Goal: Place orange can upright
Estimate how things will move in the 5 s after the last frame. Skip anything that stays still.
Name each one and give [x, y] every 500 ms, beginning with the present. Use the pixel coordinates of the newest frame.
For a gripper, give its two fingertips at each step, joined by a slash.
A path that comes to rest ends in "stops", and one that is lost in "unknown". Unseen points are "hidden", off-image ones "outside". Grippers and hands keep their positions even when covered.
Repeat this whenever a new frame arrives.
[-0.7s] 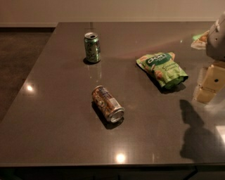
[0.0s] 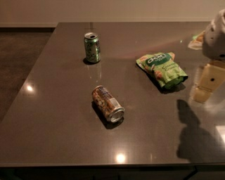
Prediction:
orange can: [108, 104] [108, 104] [108, 104] [108, 104] [108, 104] [108, 104] [110, 102] [111, 98] [111, 90] [110, 83] [111, 83]
robot gripper: [193, 104]/[189, 46] [164, 105]/[170, 50] [135, 107]/[152, 54] [113, 105]/[140, 60] [101, 107]/[135, 69] [94, 112]/[132, 78] [97, 111]/[124, 86] [102, 106]/[116, 91] [103, 97]/[114, 83] [104, 90]/[112, 76] [106, 91]/[111, 75]

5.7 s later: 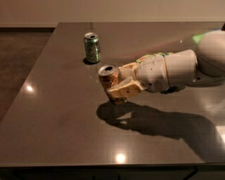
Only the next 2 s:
orange can: [113, 84] [114, 87] [114, 89] [114, 91] [115, 93]
robot gripper: [108, 91]/[111, 74] [110, 94]/[112, 76] [110, 97]/[112, 78] [110, 100]/[113, 79] [110, 104]/[112, 78]

